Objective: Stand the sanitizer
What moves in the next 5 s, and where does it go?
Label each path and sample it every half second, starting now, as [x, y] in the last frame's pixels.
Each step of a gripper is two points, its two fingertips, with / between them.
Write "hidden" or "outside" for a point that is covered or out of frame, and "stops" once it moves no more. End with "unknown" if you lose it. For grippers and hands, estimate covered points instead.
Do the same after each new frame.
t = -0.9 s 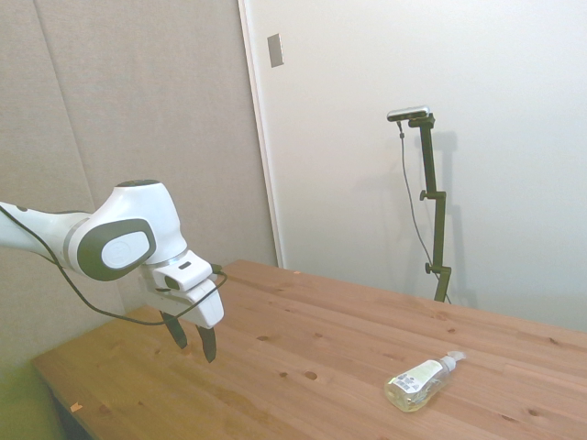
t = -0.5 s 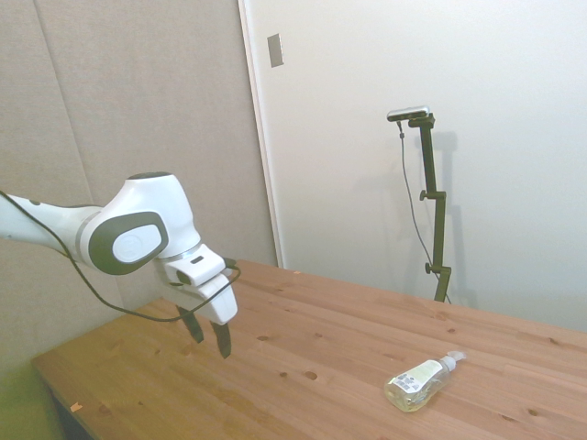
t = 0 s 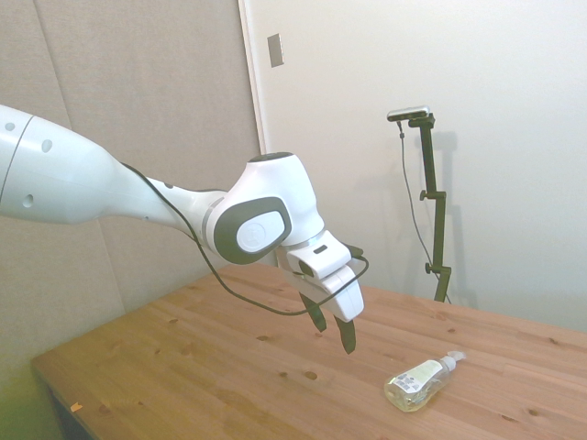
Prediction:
clear sanitizer pump bottle: [421, 383] [421, 383] [421, 383] [421, 383] [421, 383] [418, 379] [400, 355] [381, 331] [366, 311] [361, 295] [361, 286]
gripper: [350, 346]/[325, 327] [420, 356]/[394, 334] [460, 368]/[434, 346] [466, 379]/[439, 357] [466, 381]/[442, 360] [460, 377]/[448, 366] [457, 352]/[451, 347] [413, 288]/[407, 285] [390, 283]/[386, 280] [370, 267]/[368, 265] [366, 260]/[364, 258]

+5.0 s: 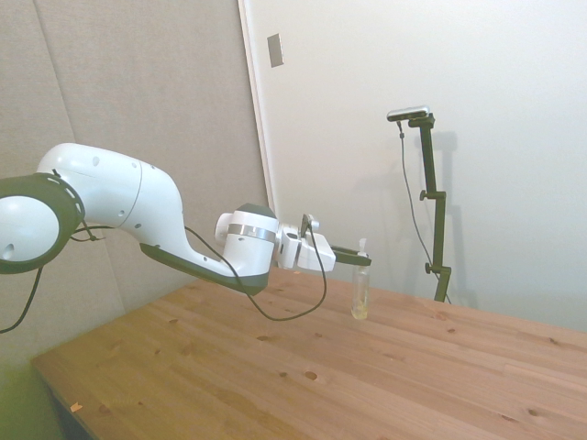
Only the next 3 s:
clear sanitizer pump bottle: [361, 286] [365, 295] [367, 300] stops
gripper: [366, 260]/[364, 258] [369, 269]/[367, 266] [372, 273]/[370, 271] [370, 278]/[368, 274] [371, 281]/[366, 275] [355, 279]/[345, 268] [307, 313]/[294, 300]

